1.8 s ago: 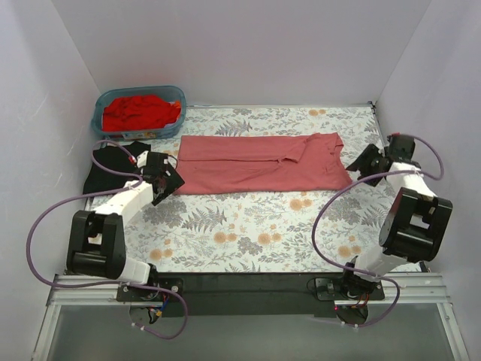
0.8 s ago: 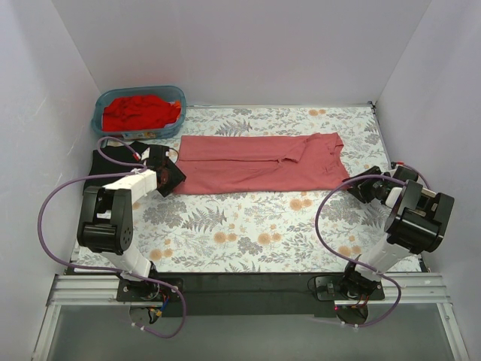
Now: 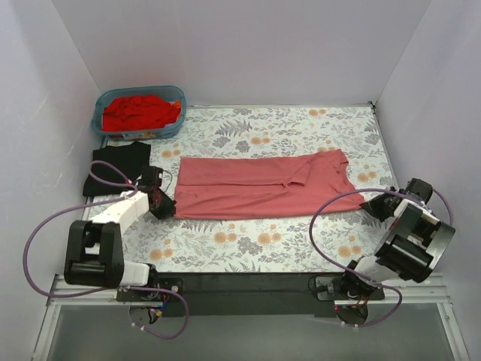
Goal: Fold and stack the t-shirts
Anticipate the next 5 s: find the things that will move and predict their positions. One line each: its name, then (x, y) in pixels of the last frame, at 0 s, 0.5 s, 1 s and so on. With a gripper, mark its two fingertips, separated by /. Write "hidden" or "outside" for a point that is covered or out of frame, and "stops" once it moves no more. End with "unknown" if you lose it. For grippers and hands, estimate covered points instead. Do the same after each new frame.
robot's left gripper: (172, 214)/(173, 213) (164, 229)/(177, 215) (157, 204)/(173, 192) (163, 208)/(179, 198) (163, 207)/(179, 197) (163, 207)/(179, 198) (163, 207)/(179, 197) (164, 207)/(179, 197) (164, 207)/(180, 197) (166, 206)/(182, 197) (184, 184)/(200, 179)
robot's right gripper: (363, 205)/(363, 205) (363, 207)/(369, 215) (332, 177)/(339, 182) (307, 184)/(313, 190) (306, 187)/(312, 193) (303, 190)/(305, 192) (303, 187)/(303, 187) (297, 191)/(297, 191) (306, 181)/(312, 186) (334, 164)/(337, 166) (328, 187)/(333, 191)

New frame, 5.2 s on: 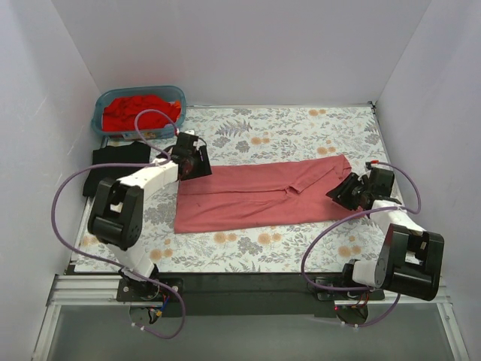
salmon-pink t-shirt: (268, 196) (260, 192) (259, 196) (258, 200) (258, 200) (260, 190) (269, 176) stops
robot's left gripper: (194, 176)/(209, 172) (193, 186)/(204, 184) (207, 244)/(219, 240) (215, 244)/(231, 240) (216, 226)/(227, 223) (213, 225)/(231, 221) (215, 219)/(235, 215) (203, 228)/(224, 223) (204, 232)/(223, 227) (208, 234)/(227, 229) (209, 235)/(227, 230)
robot's right gripper: (328, 193)/(334, 198) (328, 186)/(333, 191) (306, 141)/(310, 145) (297, 141)/(302, 145) (281, 168)/(286, 169) (280, 160)/(284, 162) (289, 134)/(295, 136) (299, 184)/(309, 186) (298, 244)/(307, 246) (289, 241)/(298, 244) (290, 243)/(293, 244)

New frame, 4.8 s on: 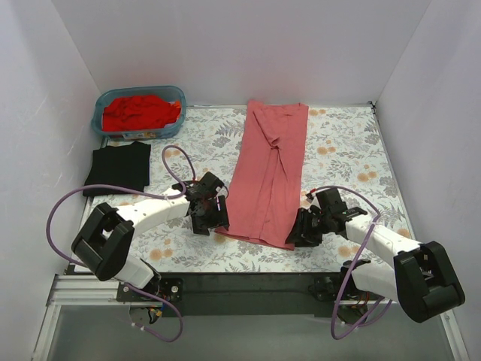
salmon-pink t-shirt: (269, 176) (269, 176) (269, 176) (266, 184) (259, 189) (258, 172) (259, 168) (259, 167) (259, 166) (258, 168) (257, 170)
robot's left gripper: (209, 234)/(227, 229) (209, 235)/(227, 231) (215, 229)/(225, 227) (218, 241)/(220, 240) (223, 241)/(225, 240) (219, 185)/(221, 185) (219, 173)/(221, 172) (220, 173)/(224, 173) (215, 169)/(231, 165) (239, 206)/(244, 206) (239, 208)/(243, 207)
robot's right gripper: (286, 241)/(294, 244) (292, 244)/(292, 244) (292, 244)/(292, 244) (294, 251)/(294, 251) (297, 242)/(297, 242) (300, 185)/(300, 185) (299, 172)/(299, 172) (297, 172)/(297, 172) (292, 166)/(297, 166) (278, 187)/(279, 187) (271, 178)/(272, 178)

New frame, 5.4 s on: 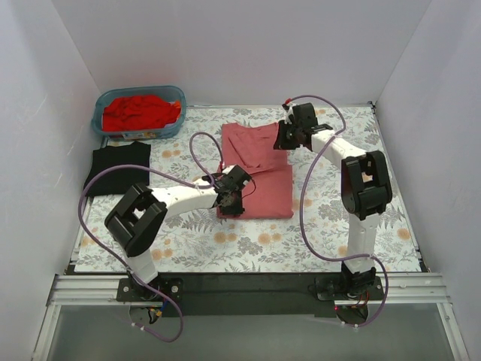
robot's left gripper: (235, 214)/(239, 213) (222, 211)/(228, 209) (220, 218)/(224, 217) (217, 218)/(223, 216) (223, 175)/(226, 173) (219, 174)/(224, 171) (222, 210)/(227, 208) (214, 216)/(221, 212) (202, 219)/(220, 214) (210, 216)/(223, 214) (218, 216)/(220, 216)
robot's right gripper: (274, 148)/(275, 148) (247, 189)/(248, 189) (230, 185)/(231, 184) (251, 147)/(252, 147) (274, 166)/(275, 166) (284, 176)/(285, 176) (272, 209)/(272, 210) (285, 216)/(286, 217) (295, 214)/(305, 214) (290, 220)/(303, 219) (285, 222)/(299, 221)

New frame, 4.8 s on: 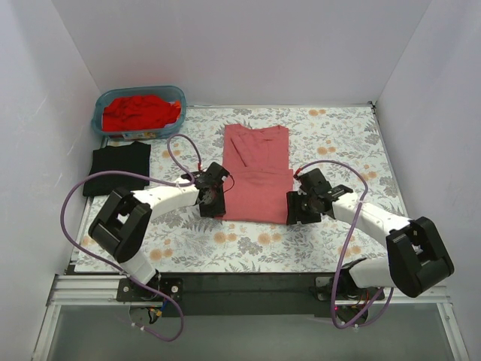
salmon-pink t-shirt: (255, 175) (254, 179) (250, 183) (250, 184) (250, 184) (247, 186) (243, 215) (242, 222) (243, 216) (242, 213) (243, 211)
robot's left gripper: (213, 216)/(222, 215) (217, 219)/(219, 219) (213, 229)/(215, 228) (214, 229)/(216, 229) (214, 229)/(216, 229) (213, 231)/(215, 230) (213, 268)/(215, 268) (209, 258)/(212, 257) (206, 222)/(209, 221) (202, 205)/(204, 203) (204, 200)/(206, 199)
robot's right gripper: (287, 223)/(301, 222) (283, 222)/(297, 221) (282, 223)/(292, 222) (282, 231)/(291, 230) (281, 231)/(286, 230) (282, 231)/(282, 231) (286, 252)/(286, 252) (288, 248)/(288, 248) (275, 212)/(275, 212) (271, 192)/(271, 192) (272, 185)/(272, 185)

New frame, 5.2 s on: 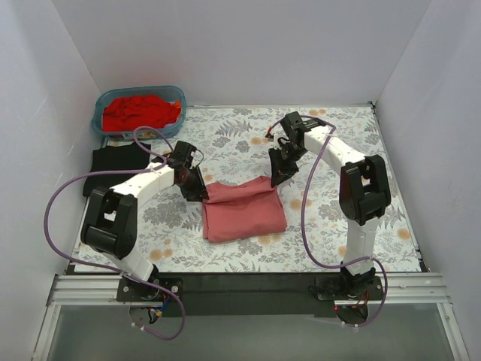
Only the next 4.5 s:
robot's left gripper: (202, 200)/(208, 197) (197, 184)/(213, 178) (216, 193)/(221, 191) (217, 179)/(224, 175) (211, 176)/(222, 171) (212, 232)/(214, 231) (200, 217)/(208, 212) (198, 220)/(208, 214) (208, 187)/(215, 182) (208, 182)/(215, 178)
robot's right gripper: (272, 186)/(273, 186) (274, 175)/(282, 174) (251, 187)/(255, 186) (262, 175)/(265, 177) (260, 188)/(263, 188) (271, 226)/(273, 228) (243, 219)/(246, 219) (229, 231)/(232, 233) (256, 177)/(259, 179) (271, 177)/(273, 181)

